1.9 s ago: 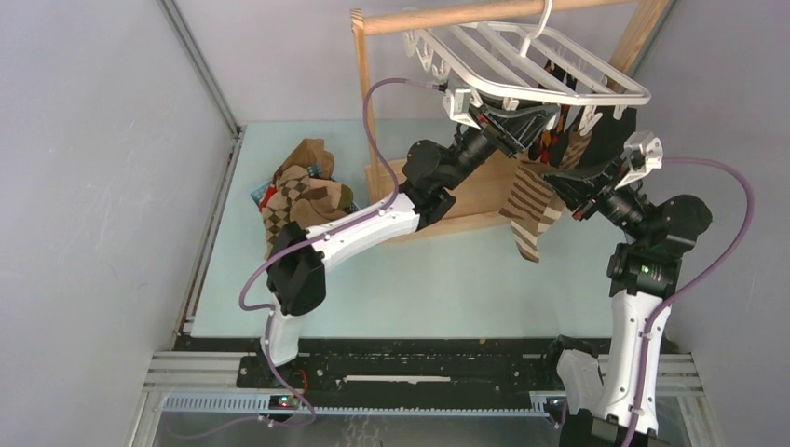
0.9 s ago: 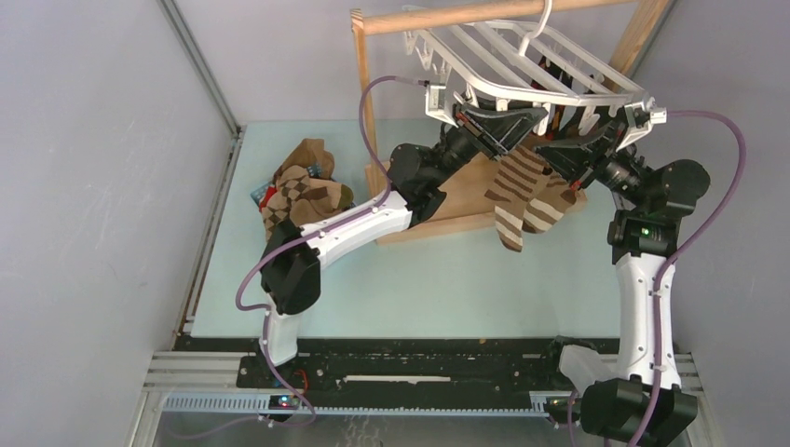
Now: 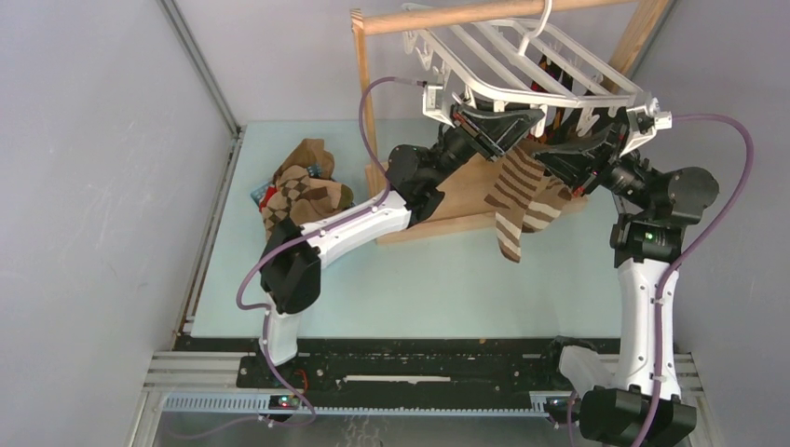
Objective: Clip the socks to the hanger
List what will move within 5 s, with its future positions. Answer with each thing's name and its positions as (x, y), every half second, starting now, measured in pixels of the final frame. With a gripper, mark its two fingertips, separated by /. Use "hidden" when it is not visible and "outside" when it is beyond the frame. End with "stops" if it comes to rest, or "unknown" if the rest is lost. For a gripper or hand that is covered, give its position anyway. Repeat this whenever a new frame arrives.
robot's right gripper: (536, 150)/(536, 150) (535, 154)/(535, 154) (534, 143)/(534, 143) (536, 140)/(536, 140) (539, 133)/(539, 133) (539, 133)/(539, 133) (537, 133)/(537, 133) (536, 144)/(536, 144) (537, 142)/(537, 142) stops

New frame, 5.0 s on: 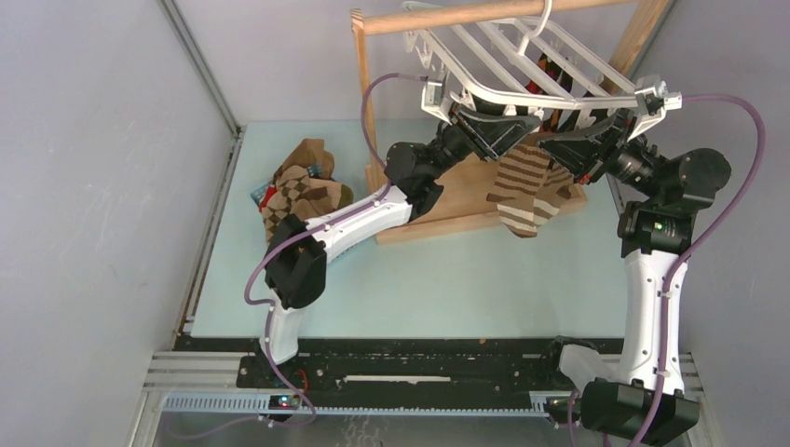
brown striped sock: (520, 184) (525, 194) (537, 190) (543, 185) (528, 177) (546, 177) (530, 179) (544, 181) (530, 182) (539, 185) (536, 185)
robot's left gripper: (538, 106)/(538, 117) (527, 116)/(530, 134) (502, 143)/(513, 163) (478, 193)/(496, 224) (425, 202)/(450, 230) (365, 218)/(395, 232) (338, 232)/(369, 234) (311, 239)/(342, 233) (291, 218)/(315, 207) (293, 212)/(309, 195) (300, 217)/(313, 203)
robot's right gripper: (541, 138)/(541, 138) (543, 143)/(543, 143) (559, 144)/(559, 144) (569, 146)/(569, 146) (575, 166)/(597, 159) (554, 229)/(574, 221) (535, 246)/(561, 237) (535, 251)/(562, 238) (520, 267)/(541, 244) (515, 264)/(534, 240) (513, 261)/(532, 237)

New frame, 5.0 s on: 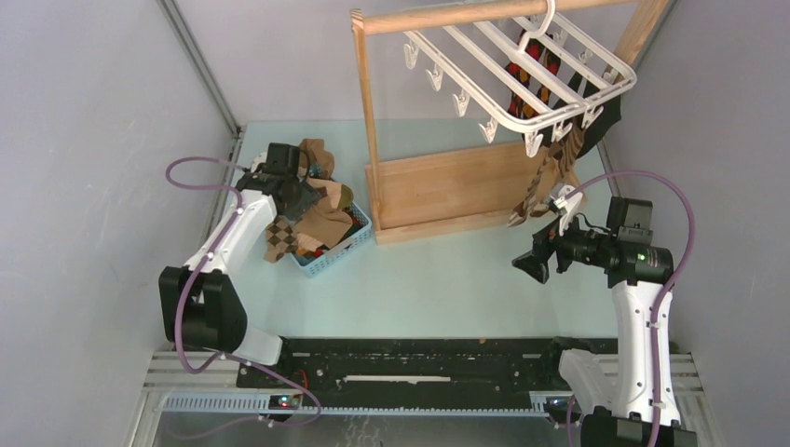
robot's left gripper: (300, 217)/(313, 203) (300, 217)/(313, 202) (298, 216)/(312, 201) (294, 214)/(311, 199) (292, 211)/(310, 196) (293, 211)/(311, 197) (295, 209)/(313, 195) (297, 211)/(314, 199) (298, 208)/(314, 197) (307, 209)/(309, 208) (302, 192)/(302, 192)

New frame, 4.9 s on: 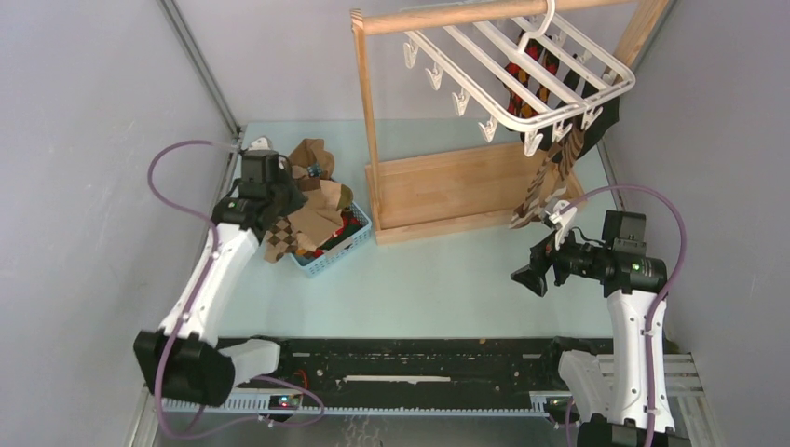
tan sock with dark cuff: (315, 214) (345, 218) (397, 233) (436, 239) (447, 242) (450, 244) (458, 240) (475, 247) (479, 250) stops
robot's left gripper: (302, 197)/(302, 197) (322, 195)/(322, 195) (397, 217)/(397, 217) (432, 219)/(432, 219) (444, 225)/(444, 225) (447, 226)/(447, 226) (444, 220)/(448, 226) (399, 209)/(415, 226) (311, 200)/(342, 199) (269, 188)/(300, 176) (324, 175)/(349, 184)
robot's right gripper: (512, 275)/(530, 251) (502, 286)/(513, 251) (476, 305)/(478, 264) (479, 263)/(494, 234) (468, 248)/(480, 224) (468, 226)/(468, 226) (471, 224)/(471, 224) (480, 220)/(480, 220) (483, 228)/(483, 228) (488, 226)/(488, 226) (498, 228)/(498, 228)

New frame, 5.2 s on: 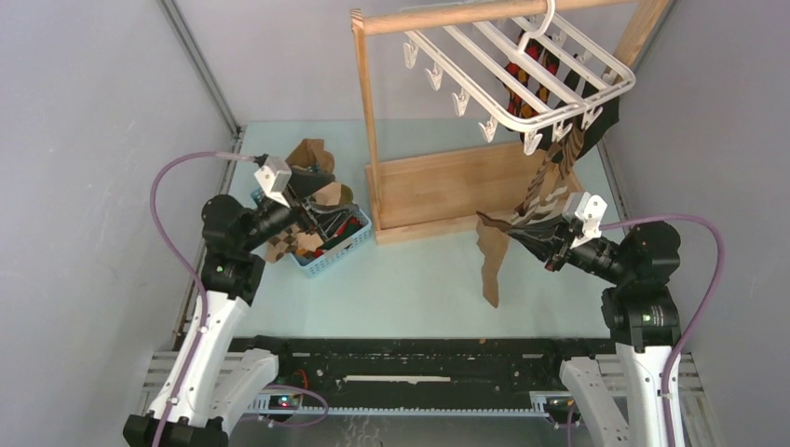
tan sock with dark cuff: (492, 253) (490, 267) (491, 269) (492, 267) (498, 256) (493, 250) (489, 245) (488, 240) (488, 237) (491, 234) (507, 235)
robot's left gripper: (335, 177)/(357, 203) (396, 190)/(402, 233) (461, 204)/(464, 242) (493, 216)/(486, 249) (496, 226)/(489, 247) (496, 226)/(496, 226) (493, 218)/(493, 218) (493, 217)/(493, 217) (486, 200)/(486, 200) (488, 201)/(488, 201) (479, 166)/(483, 203)
robot's right gripper: (507, 227)/(507, 227) (508, 237)/(508, 237) (509, 242)/(509, 242) (512, 235)/(512, 235) (516, 225)/(516, 225) (517, 223)/(517, 223) (505, 237)/(519, 207) (499, 228)/(511, 199) (499, 221)/(507, 195) (502, 202)/(502, 199) (519, 198)/(519, 198)

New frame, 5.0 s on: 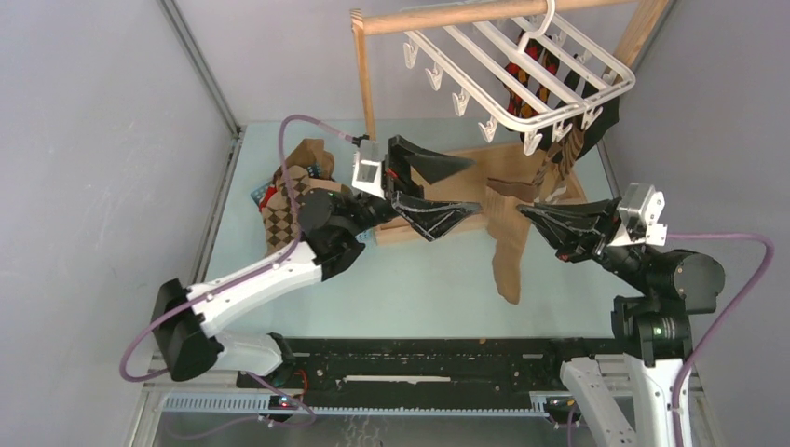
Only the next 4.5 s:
tan sock with dark cuff: (509, 235) (535, 241) (543, 242) (544, 242) (544, 242) (543, 241) (543, 241) (538, 239) (533, 237) (530, 230)
robot's left gripper: (474, 162)/(480, 203) (486, 172)/(502, 208) (504, 145)/(530, 180) (513, 128)/(542, 159) (525, 118)/(547, 140) (529, 120)/(551, 141) (533, 124)/(553, 143) (539, 121)/(555, 136) (546, 127)/(548, 129) (546, 128)/(548, 130)
robot's right gripper: (521, 200)/(521, 200) (545, 209)/(545, 209) (553, 211)/(553, 211) (554, 210)/(554, 210) (555, 209)/(555, 209) (554, 209)/(554, 209) (554, 209)/(554, 209) (553, 209)/(553, 209) (550, 210)/(550, 210) (541, 194)/(541, 194)

